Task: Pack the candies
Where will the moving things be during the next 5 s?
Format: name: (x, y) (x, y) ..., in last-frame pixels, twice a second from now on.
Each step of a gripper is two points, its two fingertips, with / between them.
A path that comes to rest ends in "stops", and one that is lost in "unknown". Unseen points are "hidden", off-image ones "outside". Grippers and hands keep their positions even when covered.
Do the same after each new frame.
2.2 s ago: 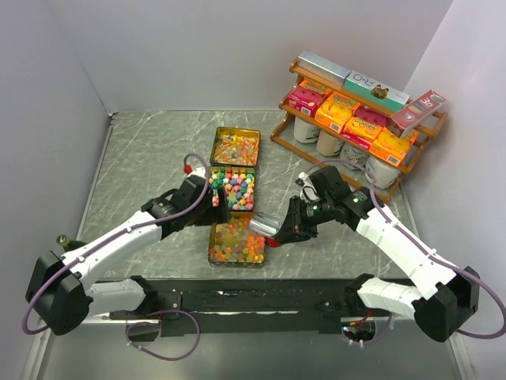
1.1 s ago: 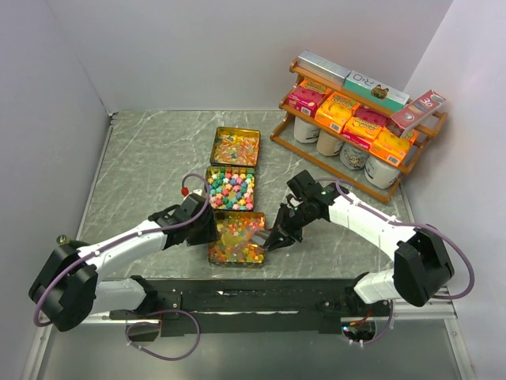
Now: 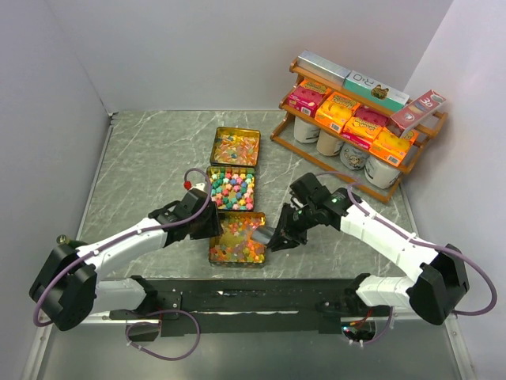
metal scoop: (266, 236) (261, 242) (258, 246) (262, 234) (278, 222) (318, 179) (338, 165) (347, 171) (344, 174) (332, 186) (315, 203)
small clear jar: hidden hidden hidden hidden hidden (299, 218) (299, 218) hidden hidden hidden (289, 185)
robot's left gripper: (208, 233)/(222, 231) (209, 237)/(220, 235) (211, 236)/(222, 235) (212, 230)/(227, 228) (216, 217)/(236, 215) (269, 235)/(288, 245) (294, 239)/(316, 249) (285, 223)/(308, 228) (276, 194)/(299, 194) (270, 199)/(294, 201) (261, 188)/(287, 189)
robot's right gripper: (269, 247)/(271, 249) (262, 255)/(265, 256) (258, 255)/(260, 256) (259, 243)/(261, 244) (280, 236)/(282, 237) (323, 183)/(325, 184) (333, 185)/(335, 186) (339, 191)/(341, 193) (337, 193)/(340, 195) (329, 202)/(332, 203) (315, 219)/(317, 220)

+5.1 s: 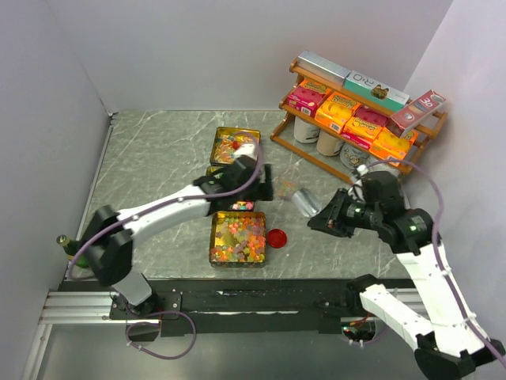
metal scoop: (311, 207) (284, 226) (258, 243) (258, 243) (258, 243) (256, 240) (254, 237) (254, 236) (257, 235) (255, 230) (251, 219)
robot's left gripper: (247, 191)/(273, 190) (193, 220)/(219, 214) (201, 230)/(219, 227) (206, 236)/(218, 234) (212, 236)/(216, 236) (216, 235)/(216, 235) (216, 235)/(216, 235) (216, 236)/(216, 236) (217, 236)/(217, 236) (213, 236)/(219, 236) (204, 224)/(228, 224)
robot's right gripper: (308, 223)/(311, 225) (265, 253)/(267, 255) (255, 250)/(257, 252) (260, 258)/(262, 260) (257, 253)/(259, 255) (258, 247)/(259, 249) (250, 245)/(252, 247) (252, 247)/(255, 248) (258, 260)/(260, 260) (257, 256)/(259, 256) (255, 247)/(257, 247)

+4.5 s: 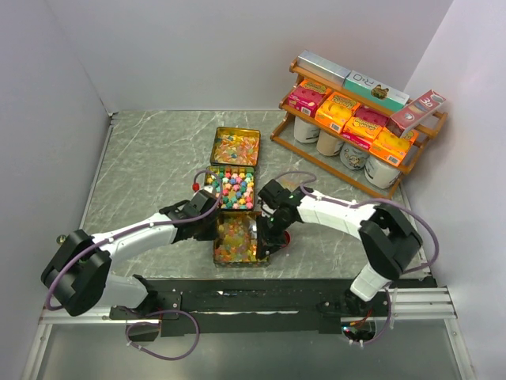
metal scoop: (255, 231) (251, 219) (252, 220) (257, 223) (260, 221) (262, 228) (261, 237) stops
robot's left gripper: (215, 236)/(218, 236) (204, 226)/(228, 225) (222, 210)/(243, 226) (237, 200)/(255, 225) (230, 197)/(250, 224) (251, 212)/(258, 225) (254, 226)/(254, 226) (249, 237)/(249, 237) (251, 246)/(251, 246) (251, 250)/(251, 250) (251, 245)/(252, 246)
robot's right gripper: (257, 257)/(259, 257) (255, 247)/(257, 247) (255, 253)/(257, 253) (259, 258)/(260, 258) (262, 257)/(263, 258) (262, 261)/(263, 262) (262, 260)/(264, 261) (258, 239)/(263, 248) (269, 227)/(277, 233) (274, 221)/(283, 214) (265, 223)/(274, 218)

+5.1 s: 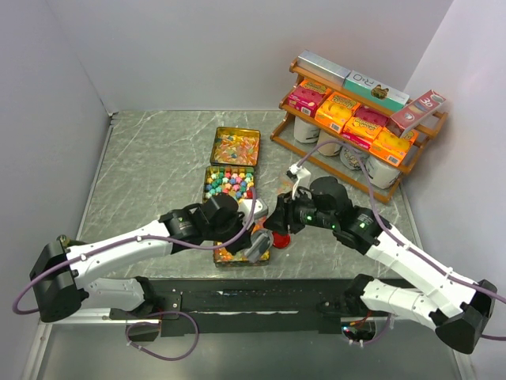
metal scoop: (262, 241) (259, 239) (261, 234) (262, 228) (261, 220) (260, 216) (258, 223) (256, 232) (247, 234) (235, 234) (238, 232)
robot's left gripper: (251, 244)/(251, 245) (242, 240)/(248, 245) (219, 223)/(242, 231) (205, 232)/(221, 232) (208, 238)/(218, 237) (213, 237)/(213, 237) (207, 237)/(213, 237) (211, 237)/(212, 237) stops
robot's right gripper: (264, 224)/(272, 219) (261, 228)/(263, 227) (264, 221)/(267, 221) (265, 204)/(268, 203) (261, 195)/(264, 195) (258, 199)/(261, 198) (251, 208)/(254, 206) (259, 222)/(262, 221) (250, 224)/(252, 224) (239, 228)/(241, 228) (258, 225)/(260, 224)

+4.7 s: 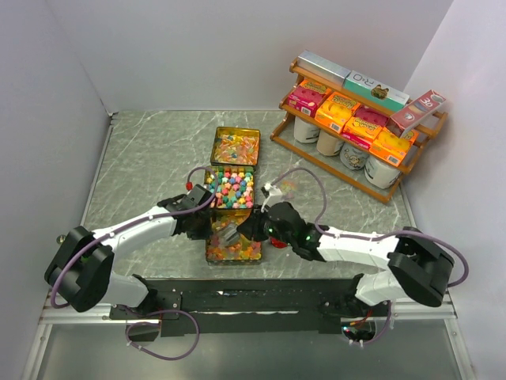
metal scoop: (233, 233) (241, 231) (247, 225) (245, 207) (242, 208) (242, 216) (245, 227) (248, 233) (248, 230) (248, 222) (245, 222)
robot's left gripper: (208, 237)/(209, 237) (207, 237)/(209, 237) (201, 231)/(217, 229) (200, 208)/(224, 212) (218, 211)/(238, 226) (233, 219)/(234, 220) (237, 232)/(239, 235) (244, 243)/(245, 245) (226, 220)/(245, 233) (199, 227)/(219, 226) (201, 238)/(211, 237)
robot's right gripper: (239, 228)/(242, 227) (256, 226)/(258, 226) (256, 232)/(258, 232) (255, 207)/(257, 207) (251, 208)/(253, 209) (251, 211)/(252, 211) (252, 215)/(256, 215) (252, 216)/(254, 215) (252, 218)/(254, 218) (250, 208)/(253, 208) (250, 206)/(252, 206)

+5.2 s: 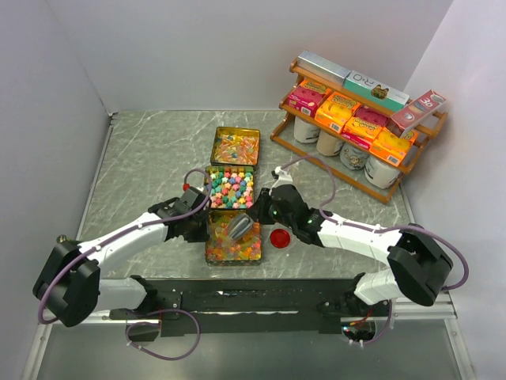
metal scoop: (242, 224) (230, 233) (225, 237) (223, 240) (224, 245) (227, 245) (229, 243) (232, 235) (254, 207) (291, 188) (313, 177)
robot's left gripper: (205, 239)/(210, 239) (208, 240)/(208, 240) (207, 240)/(207, 240) (204, 242)/(204, 242) (204, 242)/(204, 242) (197, 237)/(210, 234) (190, 235)/(214, 230) (181, 220)/(207, 213) (175, 215)/(201, 206) stops
robot's right gripper: (248, 211)/(251, 212) (236, 220)/(239, 220) (230, 224)/(233, 224) (229, 228)/(231, 229) (232, 231)/(234, 232) (237, 235)/(238, 237) (240, 229)/(241, 230) (242, 224)/(243, 226) (274, 189)/(274, 192) (312, 176)/(313, 179) (334, 167)/(334, 170)

